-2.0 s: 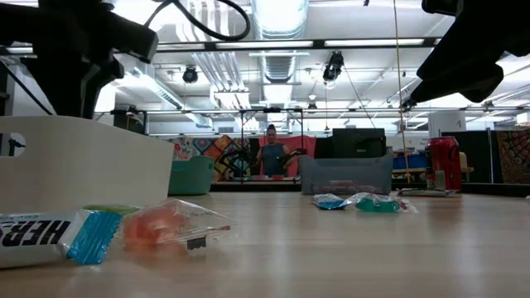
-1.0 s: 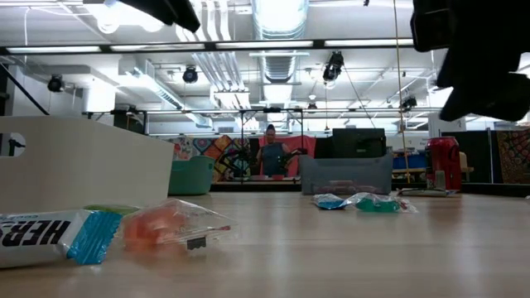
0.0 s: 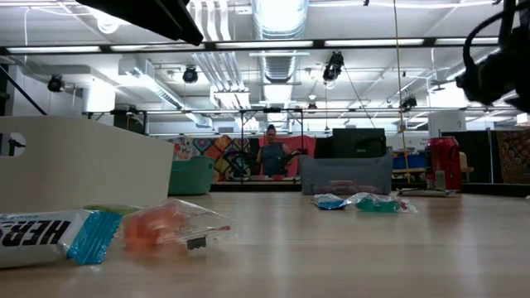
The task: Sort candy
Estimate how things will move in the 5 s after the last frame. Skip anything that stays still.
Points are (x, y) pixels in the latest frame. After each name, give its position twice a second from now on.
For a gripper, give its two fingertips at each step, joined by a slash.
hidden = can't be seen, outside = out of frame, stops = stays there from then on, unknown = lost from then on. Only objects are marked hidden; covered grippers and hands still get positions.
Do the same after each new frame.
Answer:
red and pink wrapped candy roll: hidden hidden hidden (527, 203) (503, 178) (388, 113) (377, 147) (365, 161) (361, 170) (356, 179) (353, 186)
robot's left gripper: (198, 41)/(182, 38) (201, 39)/(185, 36) (204, 36)/(188, 32) (204, 36)/(188, 32) (204, 36)/(189, 31) (206, 34)/(191, 28) (208, 30)/(194, 24) (215, 30)/(205, 25) (216, 29)/(207, 24) (242, 37)/(247, 26) (267, 52)/(279, 35)
robot's right gripper: outside outside outside outside outside (389, 112)/(390, 113) (369, 138)/(371, 138) (370, 162)/(371, 162) (366, 161)/(374, 159) (354, 124)/(363, 126) (374, 117)/(378, 120)

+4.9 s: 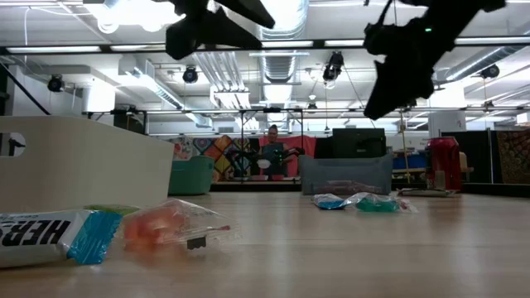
white and blue Hershey's bar: (43, 239) (43, 239) (43, 239) (43, 239) (43, 239) (43, 239) (42, 240) (37, 243) (58, 65) (178, 9) (199, 50)
robot's left gripper: (259, 45)/(270, 28) (289, 88)/(304, 73) (251, 55)/(258, 25) outside (114, 79)/(104, 39) (81, 169)/(54, 161) (58, 239)/(10, 273) (46, 260)/(24, 277) (65, 153)/(44, 150) (214, 10)/(212, 8) (216, 50)/(217, 50)
robot's right gripper: (367, 114)/(372, 117) (403, 121)/(400, 126) (425, 134)/(416, 137) (413, 98)/(401, 103) (411, 92)/(398, 99) stops

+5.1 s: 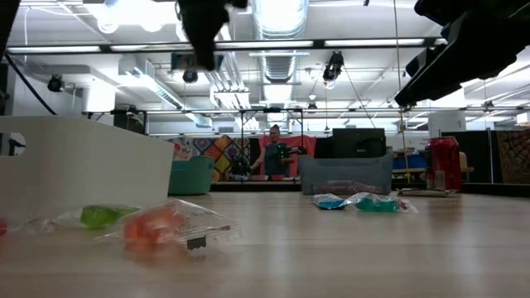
white and blue Hershey's bar: (197, 61) (179, 96) (161, 131) hidden hidden hidden hidden hidden hidden hidden hidden
teal candy in clear wrapper: (380, 204) (380, 204) (380, 204) (380, 204) (380, 204) (380, 204) (380, 204) (380, 204) (380, 204) (379, 203) (366, 151)
robot's left gripper: (209, 65)/(209, 66) (158, 133)/(159, 133) (150, 139)/(152, 140) (151, 135)/(158, 139) (177, 113)/(183, 115) (211, 47)/(214, 42) (219, 66)/(220, 63) (221, 58)/(224, 57) (223, 56)/(226, 54) (239, 44)/(243, 39) (295, 45)/(299, 37)
robot's right gripper: (410, 93)/(399, 100) (411, 94)/(400, 102) (411, 95)/(400, 102) (412, 96)/(401, 104) (409, 100)/(402, 109) (406, 113)/(401, 119) (387, 89)/(382, 95) (370, 141)/(365, 141) (391, 205)/(384, 197) (389, 206)/(387, 204) (379, 154)/(378, 155)

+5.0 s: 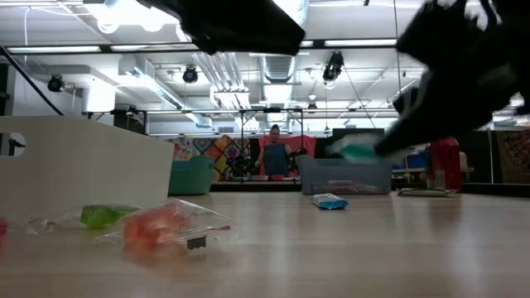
teal candy in clear wrapper: (366, 151) (345, 75) (344, 68) (300, 66) (183, 82) hidden hidden hidden hidden hidden hidden
robot's left gripper: (295, 45)/(299, 37) (313, 72)/(321, 68) (318, 67)/(320, 66) (301, 62)/(301, 62) (174, 60)/(174, 60) (84, 108)/(84, 108) (78, 121)/(78, 122) (79, 120)/(75, 123) (160, 75)/(154, 75) (213, 45)/(208, 44) (222, 51)/(218, 51)
robot's right gripper: (379, 154)/(378, 155) (354, 75)/(353, 76) (349, 69)/(348, 70) (352, 62)/(345, 72) (354, 58)/(343, 75) (355, 60)/(345, 78) (343, 78)/(342, 100) (352, 99)/(356, 119) (383, 135)/(394, 147) (423, 164)/(436, 163) (427, 172)/(438, 167)

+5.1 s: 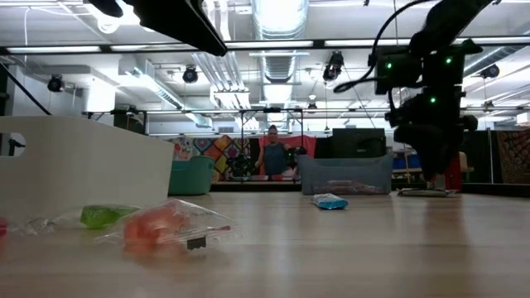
white and blue Hershey's bar: (426, 193) (426, 193) (426, 193) (427, 193) (401, 201) (399, 203) (400, 204) (400, 204) (400, 204) (388, 184) (373, 160)
robot's left gripper: (223, 51)/(221, 51) (225, 57)/(223, 58) (227, 58)/(224, 59) (235, 60)/(233, 61) (264, 45)/(262, 41) (281, 77)/(282, 74) (284, 72)/(285, 67) (288, 62)/(289, 57) (288, 61)/(290, 56) (289, 59)/(291, 54) (253, 1)/outside
robot's right gripper: (429, 176)/(440, 170) (434, 197)/(442, 188) (439, 196)/(441, 192) (446, 193)/(447, 192) (397, 162)/(397, 162) (387, 139)/(386, 140) (398, 161)/(396, 161) (409, 168)/(392, 169) (405, 205)/(386, 202) (399, 222)/(389, 220) (385, 185)/(376, 186)

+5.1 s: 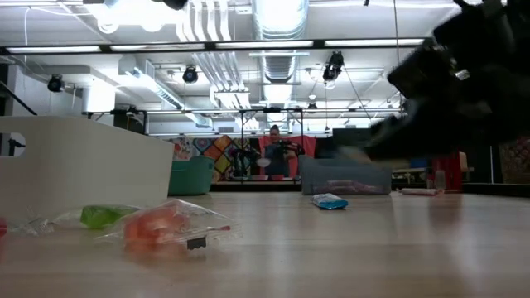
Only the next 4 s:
white and blue Hershey's bar: (370, 156) (283, 119) (203, 99) (183, 121) hidden hidden hidden hidden hidden
robot's left gripper: outside outside outside outside outside outside (178, 31)/(175, 20) (204, 57)/(199, 45) (159, 129)/(137, 122)
robot's right gripper: (365, 159)/(359, 161) (258, 106)/(259, 107) (211, 98)/(213, 100) (183, 119)/(187, 120) (185, 144)/(193, 146) (200, 134)/(207, 137) (269, 79)/(270, 89) (348, 55)/(343, 73) (436, 56)/(419, 82)

